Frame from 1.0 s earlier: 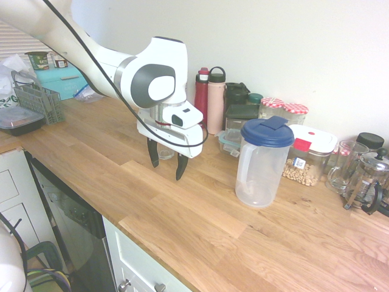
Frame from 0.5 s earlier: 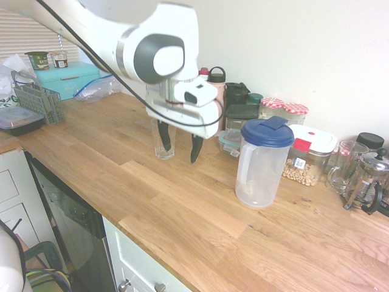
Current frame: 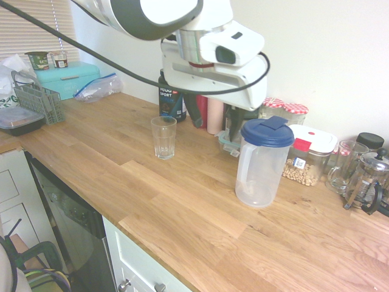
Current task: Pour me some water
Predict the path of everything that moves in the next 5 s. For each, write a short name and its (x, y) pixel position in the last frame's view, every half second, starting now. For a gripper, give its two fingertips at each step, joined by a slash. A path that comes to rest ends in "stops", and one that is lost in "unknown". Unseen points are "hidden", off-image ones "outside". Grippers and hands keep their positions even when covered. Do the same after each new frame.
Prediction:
clear pitcher with blue lid: (262, 162) (262, 162) (262, 162) (261, 159) (257, 150) (253, 141) (227, 123) (191, 118) (176, 122) (190, 126) (196, 126)
gripper: (229, 135)/(199, 123) (256, 158)/(227, 146) (260, 166)/(232, 154) (257, 162)/(241, 155) (252, 164)/(245, 161) (254, 156)/(252, 155) (226, 114)/(223, 113) (189, 102)/(186, 102) (180, 99)/(178, 100) (196, 100)/(194, 100) (198, 97)/(196, 98)

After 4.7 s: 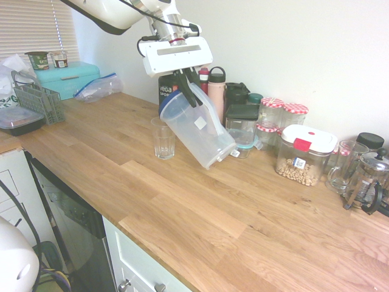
clear pitcher with blue lid: (196, 127) (197, 126) (198, 125) (199, 116) (205, 101) (221, 137) (244, 154) (255, 164) (254, 165) (265, 168) (265, 167)
gripper: (198, 100)/(196, 100) (198, 97)/(196, 98) (197, 100)/(195, 100) (192, 82)/(189, 82) (203, 71)/(200, 71) (216, 123)/(213, 123) (231, 147)/(229, 146) (243, 157)/(240, 156) (247, 166)/(244, 165) (266, 170)/(263, 169) (267, 169)/(255, 165)

